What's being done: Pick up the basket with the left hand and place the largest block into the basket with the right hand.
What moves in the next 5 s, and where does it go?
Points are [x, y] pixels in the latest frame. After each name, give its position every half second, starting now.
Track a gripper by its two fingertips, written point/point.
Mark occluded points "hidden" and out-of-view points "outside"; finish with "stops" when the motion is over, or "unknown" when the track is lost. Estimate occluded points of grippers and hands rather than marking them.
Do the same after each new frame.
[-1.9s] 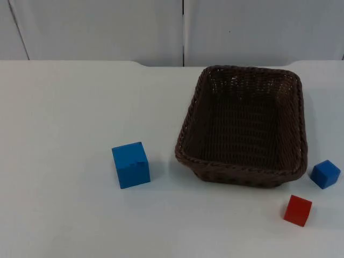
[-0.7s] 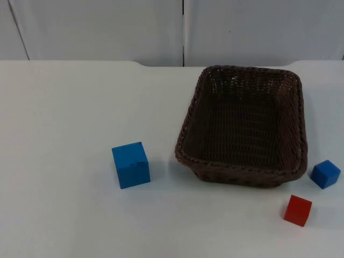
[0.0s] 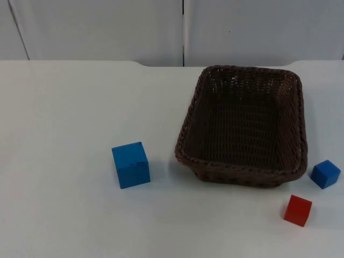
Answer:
left gripper: outside outside outside [0, 5]/[45, 6] [61, 22]/[116, 24] [121, 45]/[180, 47] [149, 68]/[204, 71] [167, 90]/[220, 92] [168, 109]/[219, 111] [171, 120]/[216, 122] [182, 123]/[203, 125]

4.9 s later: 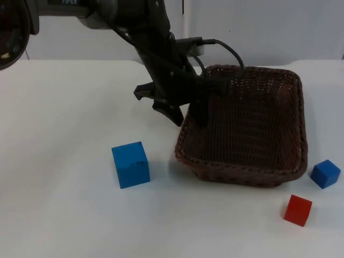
dark brown wicker basket: [243, 125] [241, 126] [248, 73] [251, 80] [253, 86] [239, 81] [173, 70] [90, 78] [72, 97] [43, 101] [24, 100]
left gripper: [180, 124]/[203, 125] [189, 118]/[202, 122] [192, 62]/[205, 66] [193, 65]/[206, 70] [192, 66]/[207, 72] [175, 59]/[191, 66] [103, 54]/[122, 59] [13, 70]/[31, 71] [0, 96]/[8, 95] outside outside

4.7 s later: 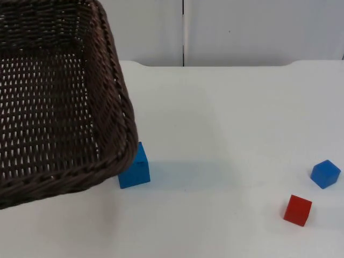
dark brown wicker basket: [26, 101] [23, 99] [19, 97] stops
large blue block: [131, 165] [131, 165] [131, 165] [131, 165] [131, 165] [131, 165] [130, 165] [129, 167] [138, 167] [172, 126] [200, 51]
right gripper: outside outside outside [247, 98]/[278, 49] [209, 130]/[230, 80] [172, 163]/[181, 110] [144, 181]/[147, 133] [132, 178]/[134, 146] [136, 177]/[139, 152] [168, 134]/[173, 111] [194, 56]/[201, 38]

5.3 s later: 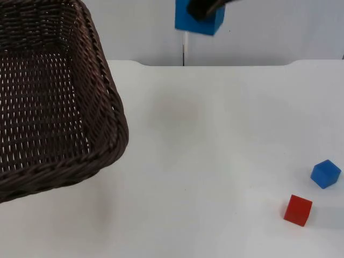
dark brown wicker basket: [17, 97] [17, 97] [17, 97] [18, 96] [18, 96] [19, 98] [19, 99] [19, 100] [17, 101] [53, 113] [107, 132]
large blue block: [199, 11] [147, 11] [94, 7] [50, 6] [30, 26] [30, 52] [33, 68] [39, 71] [39, 72] [80, 86] [137, 112]
left gripper: outside outside outside outside outside outside outside outside outside [0, 118]/[8, 116] [48, 133]/[64, 132]
right gripper: [192, 13]/[200, 0] [140, 15]/[151, 0] [109, 16]/[121, 0] outside [10, 31]/[32, 7] [5, 53]/[34, 24] [9, 48]/[40, 23] [20, 14]/[51, 0] outside outside outside

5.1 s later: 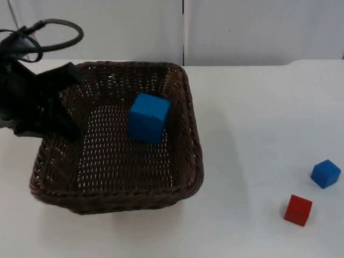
dark brown wicker basket: [119, 137] [153, 136] [179, 137] [192, 141] [200, 142] stops
large blue block: [149, 118] [181, 122] [206, 126] [221, 130] [230, 133] stops
left gripper: [60, 137]/[77, 135] [98, 134]/[114, 133] [126, 133]/[147, 130] [137, 135]/[172, 123] [134, 123]/[180, 108] [112, 92]/[161, 81] [88, 77]/[144, 66] [57, 48]/[120, 35] outside outside outside

